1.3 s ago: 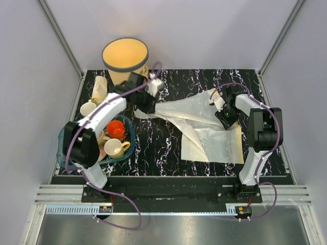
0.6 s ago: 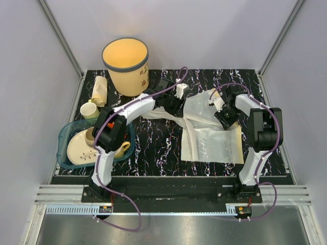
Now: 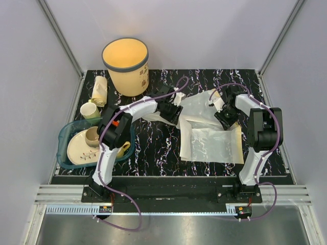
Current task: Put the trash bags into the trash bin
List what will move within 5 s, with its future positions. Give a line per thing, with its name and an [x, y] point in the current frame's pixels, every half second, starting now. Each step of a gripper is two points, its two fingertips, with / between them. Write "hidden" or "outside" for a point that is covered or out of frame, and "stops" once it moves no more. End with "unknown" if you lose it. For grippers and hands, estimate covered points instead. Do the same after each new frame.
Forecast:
translucent trash bag with yellow edge: [205, 127] [206, 127] [206, 127] [206, 127] [206, 127] [204, 127] [202, 127] [202, 127] [201, 127] [199, 128] [193, 131]
robot's left gripper: [170, 120]/[176, 124] [158, 116]/[163, 123] [177, 122]/[181, 127] [179, 125]/[182, 130] [181, 125]/[181, 125] [153, 126]/[153, 126] [145, 122]/[145, 123] [159, 128]/[162, 138] [163, 137]/[166, 147] [164, 145]/[164, 145] [143, 149]/[143, 149]
robot's right gripper: [225, 130]/[229, 127] [225, 130]/[229, 126] [225, 128]/[229, 125] [225, 128]/[229, 124] [226, 127]/[229, 124] [230, 126]/[233, 123] [231, 121]/[234, 117] [228, 121]/[236, 113] [226, 137]/[232, 131] [228, 139]/[234, 134] [232, 139]/[238, 134]

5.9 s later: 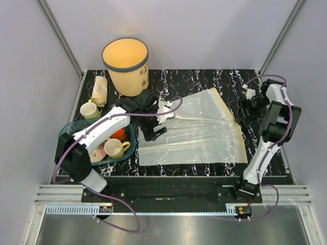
translucent trash bag with yellow edge: [192, 132] [192, 132] [181, 131] [176, 132] stops
robot's left gripper: [150, 124]/[155, 140] [146, 106]/[157, 118] [140, 96]/[151, 99] [150, 120]/[160, 119] [164, 119]/[174, 120] [189, 127]/[194, 126] [200, 131]/[200, 131] [198, 139]/[198, 139] stops
robot's right gripper: [237, 122]/[245, 122] [235, 130]/[235, 130] [205, 123]/[205, 123] [194, 149]/[198, 141] [205, 127]/[212, 122] [207, 139]/[207, 139] [207, 140]/[208, 140] [204, 129]/[211, 129] [196, 135]/[200, 136] [197, 137]/[200, 138] [195, 135]/[198, 137]

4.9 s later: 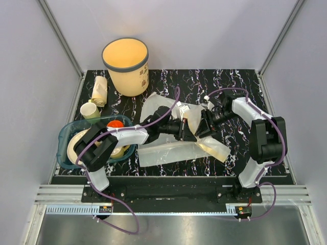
robot's left gripper: [197, 140]/[197, 140] [196, 143]/[196, 143] [188, 141]/[190, 143] [184, 139]/[189, 141] [192, 136]/[192, 136] [192, 136]/[192, 136] [193, 135]/[193, 135] [192, 135]/[192, 135] [191, 132]/[191, 132] [187, 127]/[187, 127] [175, 115]/[175, 115]
robot's right gripper: [195, 135]/[199, 137] [194, 138]/[194, 138] [195, 138]/[195, 138] [197, 137]/[197, 137] [197, 135]/[201, 136] [193, 139]/[198, 140] [190, 138]/[194, 139] [190, 136]/[193, 136] [191, 138]/[195, 136] [186, 131]/[190, 129] [177, 122]/[181, 120]

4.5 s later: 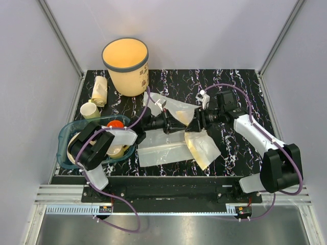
robot's left gripper: [187, 126]/[187, 126] [175, 115]/[175, 115] [175, 116]/[175, 116] [172, 119]/[172, 116] [171, 126]/[171, 124] [175, 129]/[175, 129] [172, 128]/[172, 128] [175, 131]/[175, 131] [180, 136]/[180, 135] [181, 136]/[181, 136] [174, 134]/[174, 134]
robot's right gripper: [186, 131]/[190, 129] [177, 122]/[180, 120] [173, 124]/[174, 123] [176, 124]/[176, 124] [179, 129]/[179, 129] [179, 131]/[179, 131] [181, 133]/[181, 133] [182, 136]/[182, 136] [182, 137]/[182, 137] [182, 138]/[182, 138] [184, 140]/[184, 140]

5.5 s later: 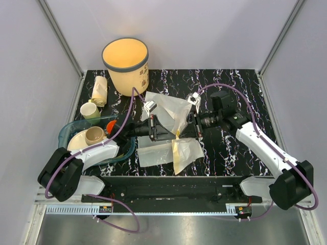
robot's left gripper: [176, 137]/[176, 137] [174, 135]/[174, 135] [175, 136]/[175, 136] [173, 135]/[173, 135] [169, 136]/[169, 135] [172, 138]/[172, 138] [170, 136]/[170, 136] [177, 140]/[177, 139] [172, 134]/[172, 134] [174, 140]/[174, 140] [178, 143]/[178, 143]
robot's right gripper: [180, 137]/[180, 136] [181, 137]/[181, 137] [177, 137]/[180, 131] [178, 135]/[178, 135] [180, 138]/[180, 138] [181, 140]/[181, 140] [184, 143]/[184, 143] stops

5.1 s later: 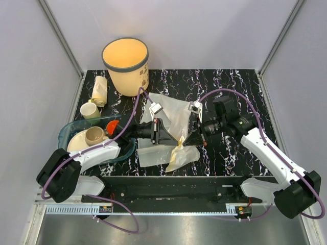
robot's left gripper: [179, 143]/[179, 143] [172, 141]/[172, 141] [174, 144]/[174, 144] [176, 147]/[176, 147] [178, 147]/[177, 147] [179, 146]/[179, 146] [167, 142]/[167, 142] [169, 143]/[169, 143] [176, 141]/[176, 141] [181, 139]/[181, 139] [168, 138]/[168, 138]
robot's right gripper: [184, 144]/[184, 144] [185, 145]/[185, 145] [185, 146]/[185, 146] [185, 146]/[185, 146] [185, 146]/[185, 146] [185, 146]/[185, 146] [186, 146]/[186, 146] [186, 143]/[192, 137] [179, 136]/[189, 129] [178, 142]/[186, 136] [190, 137]/[190, 137]

